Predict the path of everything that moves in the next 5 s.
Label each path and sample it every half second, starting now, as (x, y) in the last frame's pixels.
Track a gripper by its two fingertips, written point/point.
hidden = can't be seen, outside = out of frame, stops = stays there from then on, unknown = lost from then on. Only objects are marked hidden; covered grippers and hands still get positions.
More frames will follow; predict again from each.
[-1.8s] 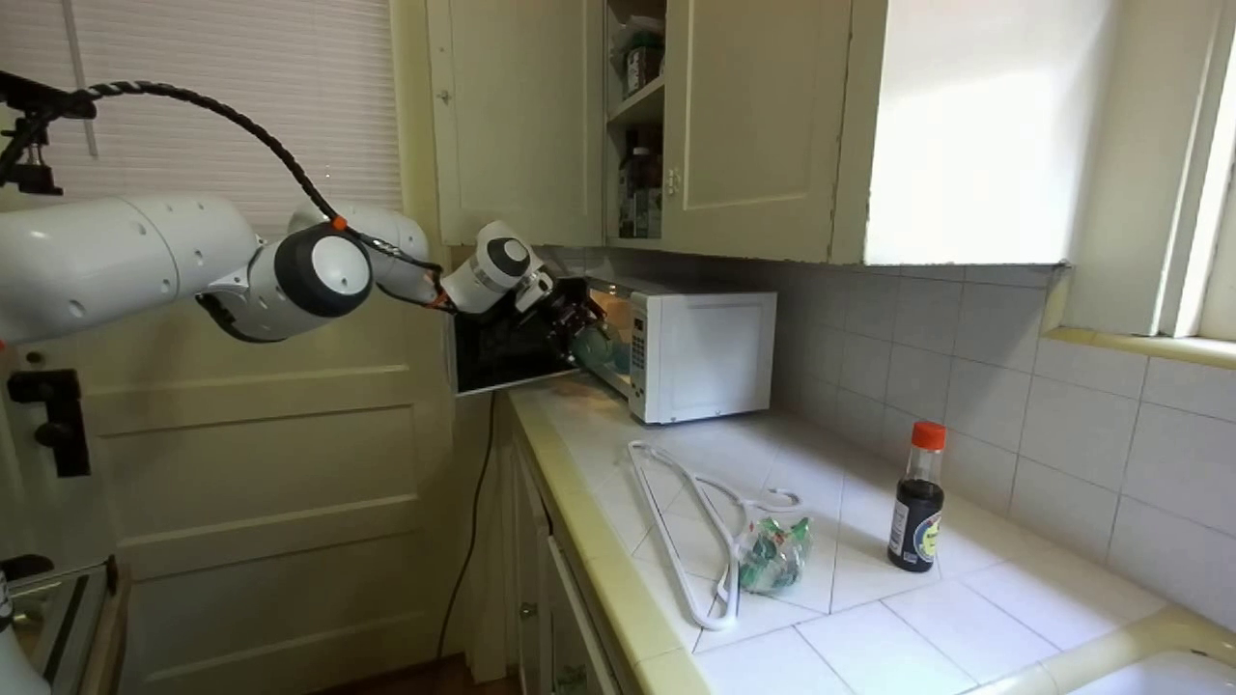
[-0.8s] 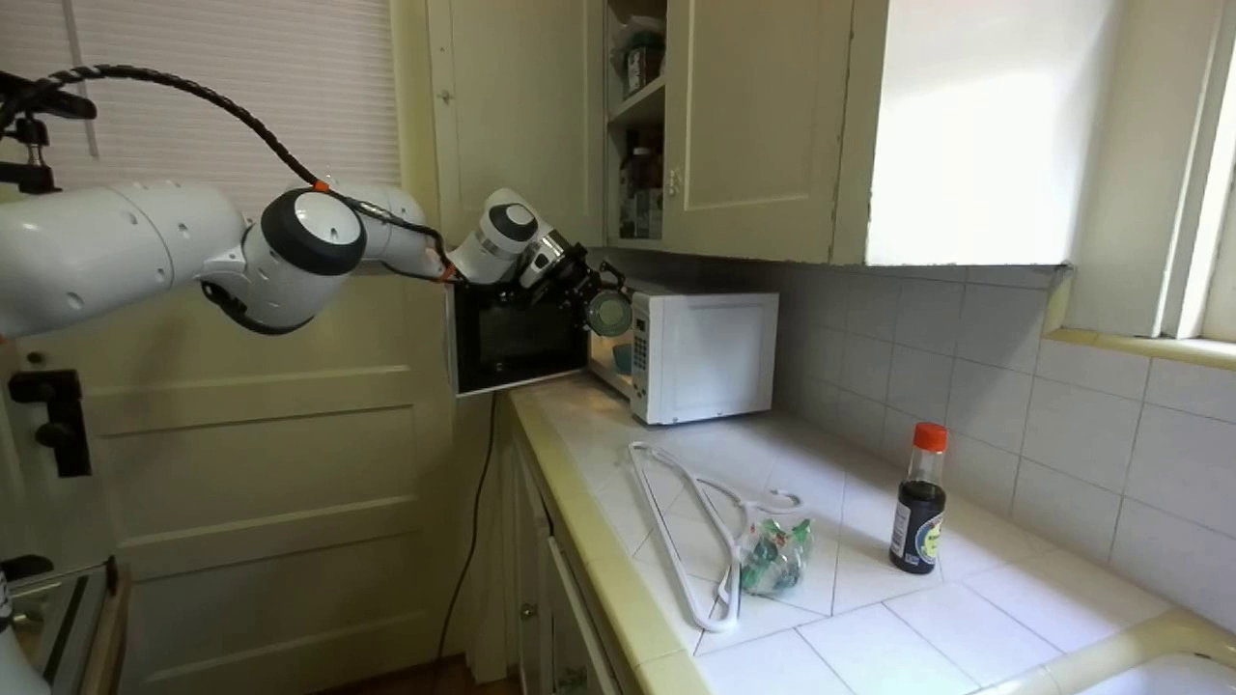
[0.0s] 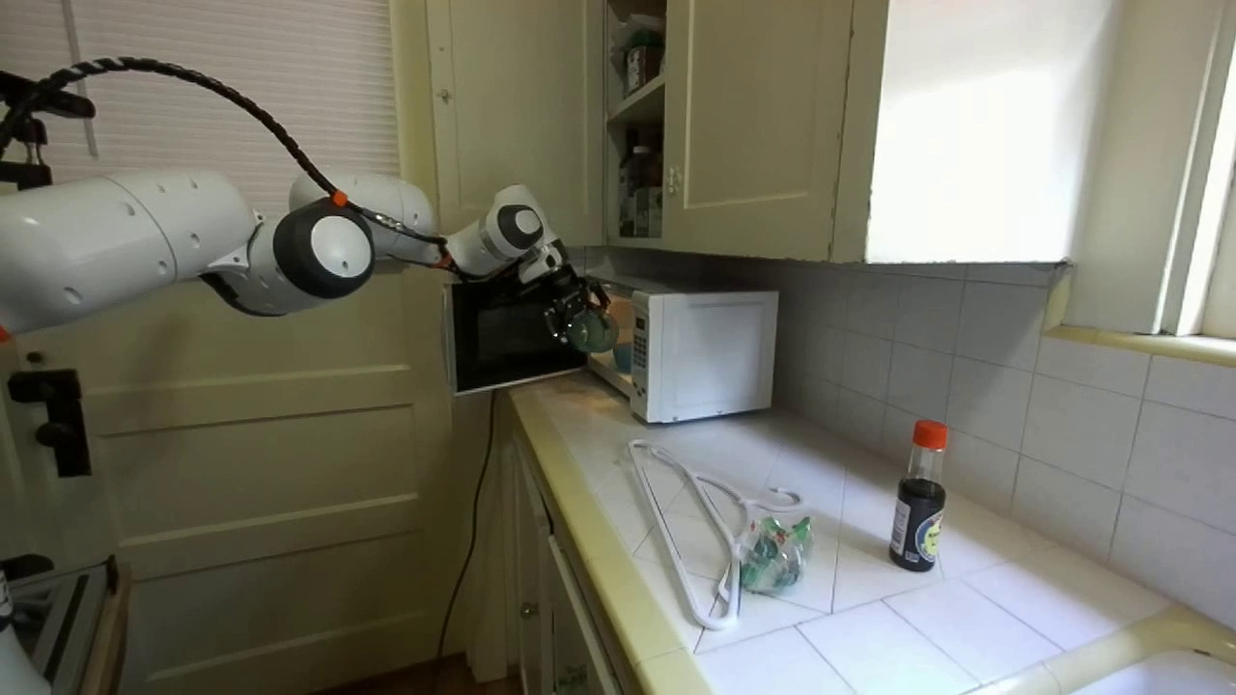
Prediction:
green translucent plastic cup: (589, 330) (569, 351) (563, 348) (555, 320) (569, 308) (583, 296) (594, 277) (597, 238) (617, 200) (640, 188) (644, 196)
gripper: (579, 350)/(610, 330) (560, 370)/(590, 357) (556, 362)/(583, 353) (546, 332)/(573, 327) (569, 318)/(597, 312) (579, 310)/(606, 303) (596, 282)/(612, 282) (603, 243)/(607, 245) (627, 198)/(620, 204) (658, 177)/(644, 181) (662, 188)/(648, 192)

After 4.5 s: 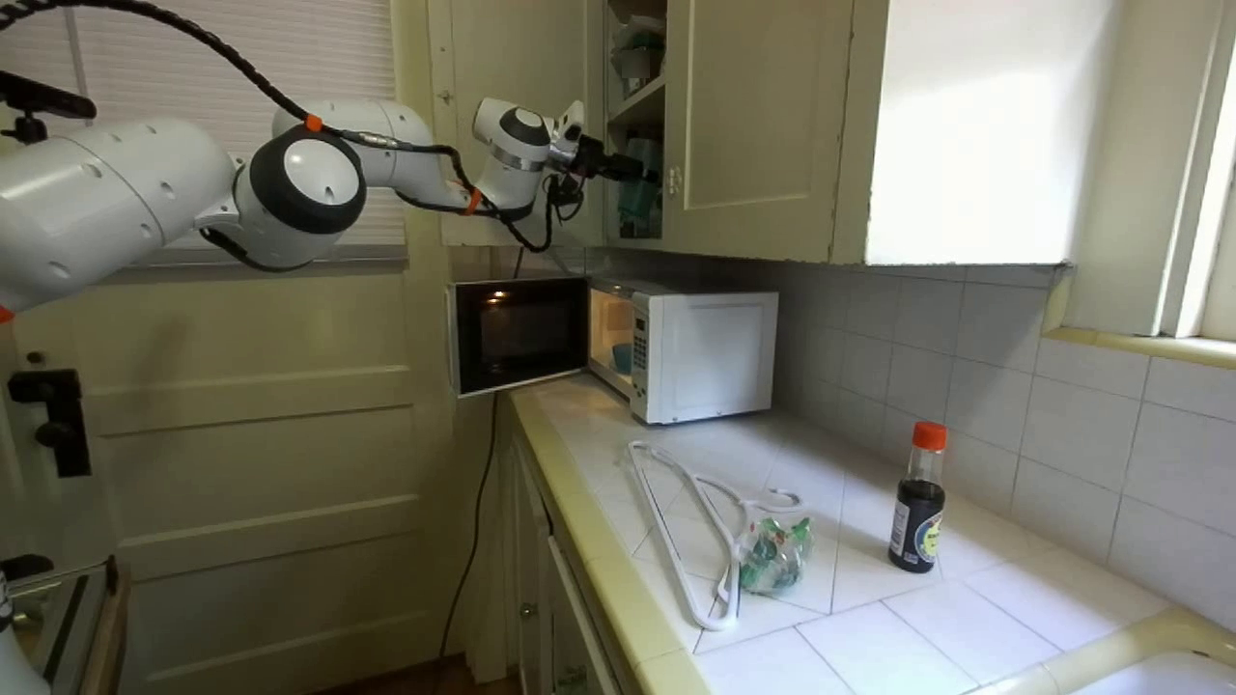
gripper: (657, 177)/(642, 181) (661, 187)/(647, 190) (665, 185)/(654, 191) (663, 183)/(653, 188) (676, 185)/(660, 192) (680, 193)/(660, 204) (680, 194)/(658, 206) (678, 186)/(658, 200) (663, 176)/(653, 185) (663, 170)/(653, 174) (666, 162)/(650, 162)

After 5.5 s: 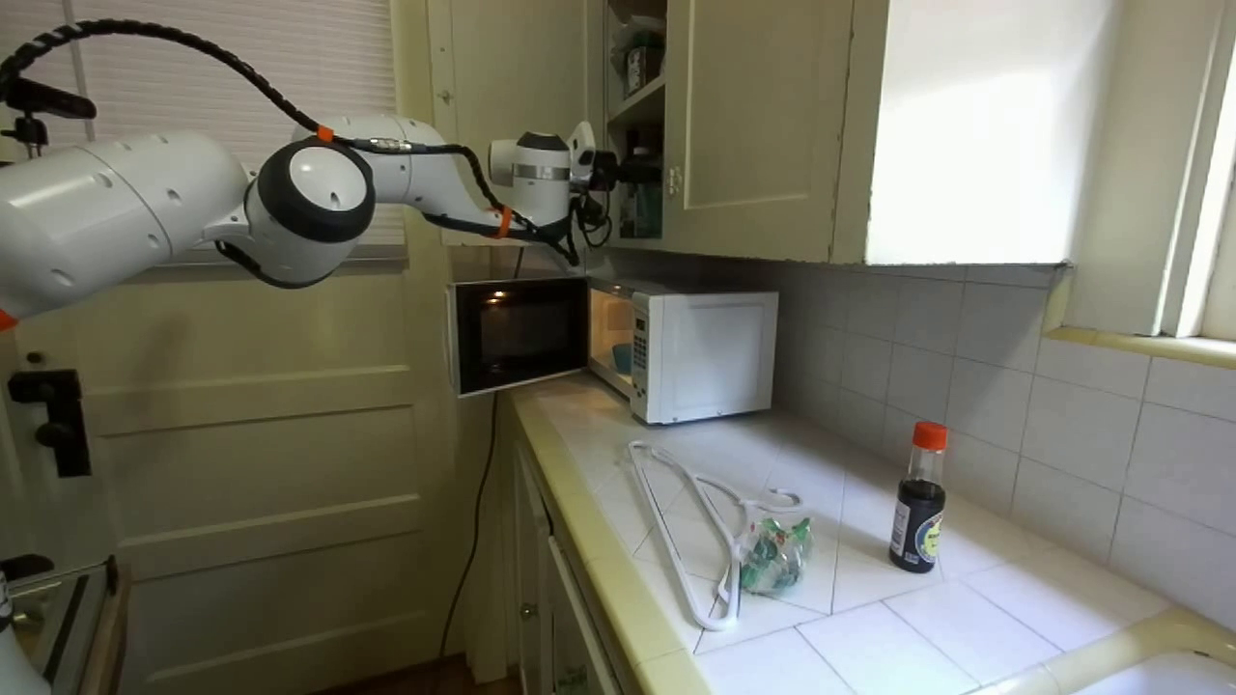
green translucent plastic cup: (649, 201) (647, 201) (646, 201) (645, 201) (648, 199) (649, 199) (645, 200) (638, 197) (625, 188) (604, 186) (592, 194)
gripper: (674, 175)/(658, 176) (671, 179)/(654, 182) (672, 178)/(657, 185) (668, 175)/(653, 182) (675, 170)/(661, 179) (676, 167)/(662, 178) (665, 176)/(650, 185) (662, 177)/(647, 184) (643, 165)/(623, 171) (627, 172)/(607, 174) (607, 177)/(601, 181)

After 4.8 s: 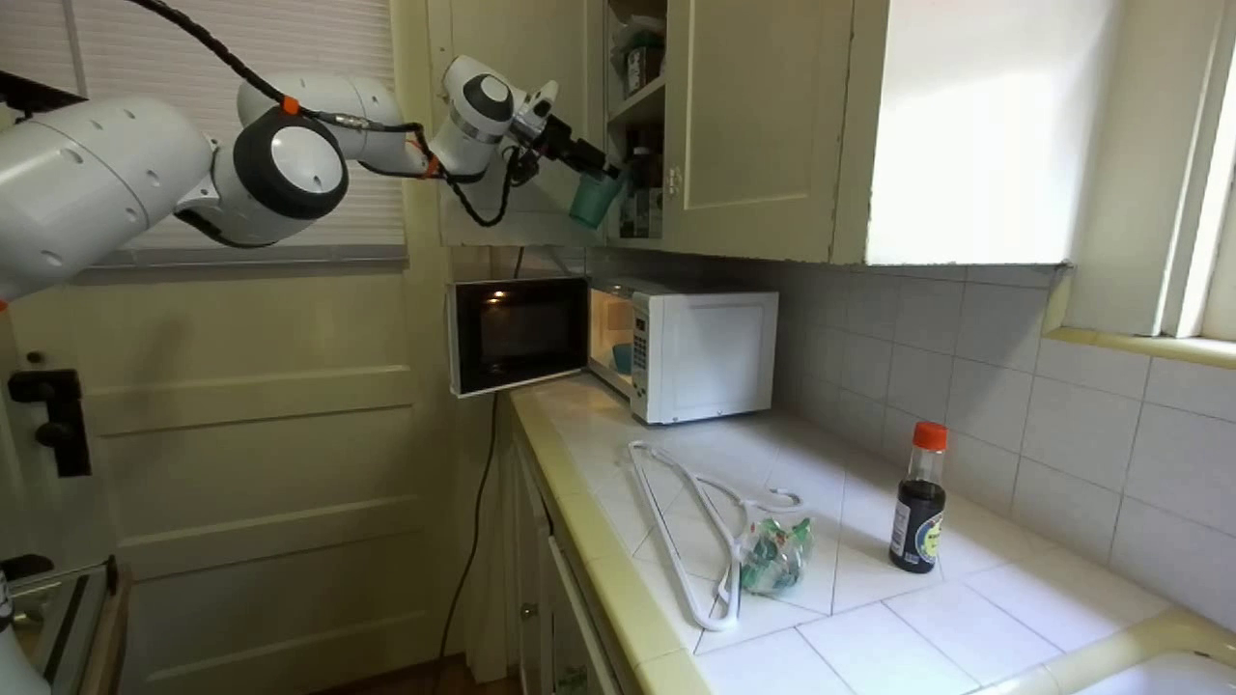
green translucent plastic cup: (597, 193) (584, 195) (581, 195) (595, 192) (592, 221) (584, 259) (575, 297) (608, 309) (597, 305) (598, 332) (599, 359)
gripper: (619, 175)/(606, 178) (596, 182)/(598, 180) (596, 183)/(601, 177) (613, 184)/(617, 180) (607, 207)/(618, 204) (590, 244)/(611, 251) (588, 297)/(612, 308) (626, 311)/(644, 312) (617, 308)/(628, 311) (577, 313)/(574, 320) (597, 319)/(578, 329)

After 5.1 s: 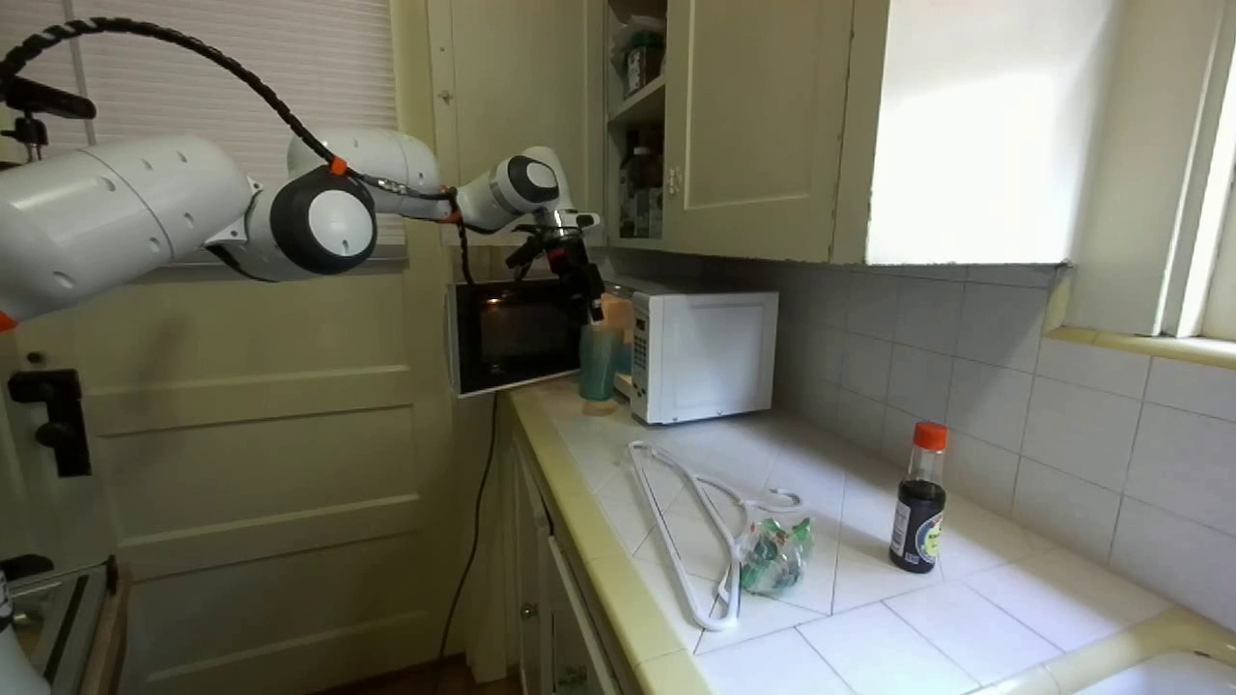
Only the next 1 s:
gripper: (600, 320)/(580, 330) (611, 324)/(587, 336) (625, 312)/(598, 323)

